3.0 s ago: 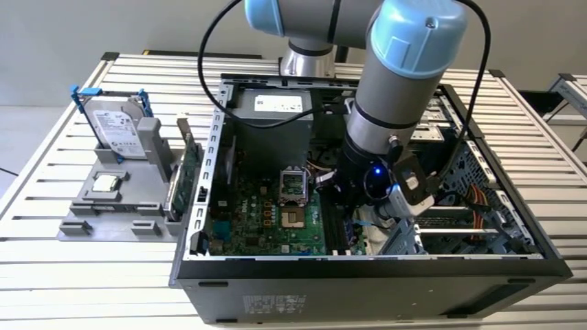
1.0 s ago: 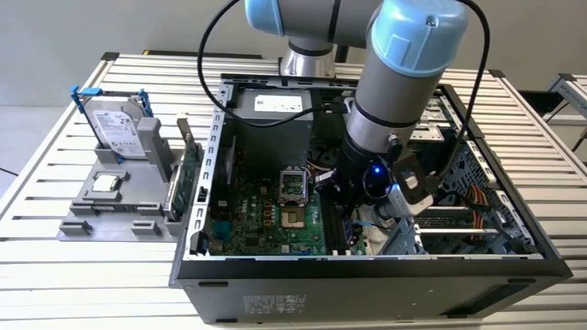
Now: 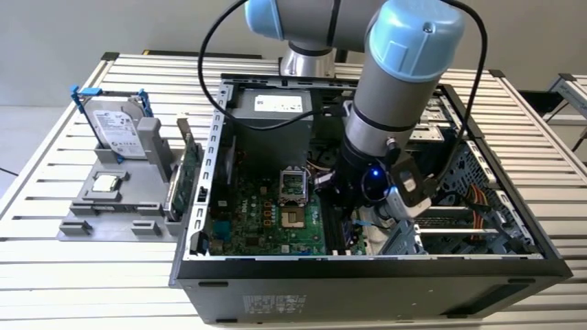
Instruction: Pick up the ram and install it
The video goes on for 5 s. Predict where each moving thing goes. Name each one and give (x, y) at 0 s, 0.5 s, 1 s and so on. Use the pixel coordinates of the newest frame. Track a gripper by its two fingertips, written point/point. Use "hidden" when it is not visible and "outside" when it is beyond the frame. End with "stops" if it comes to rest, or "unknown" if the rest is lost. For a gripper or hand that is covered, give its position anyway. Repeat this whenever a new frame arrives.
gripper: (344, 215)/(344, 215) (344, 216)/(344, 216) (344, 216)/(344, 216) (370, 211)/(320, 212) (370, 212)/(320, 212) (371, 210)/(321, 211) (373, 205)/(322, 205) (375, 201)/(323, 201) (376, 201)/(323, 201) (348, 205)/(348, 205) (348, 205)/(348, 205)

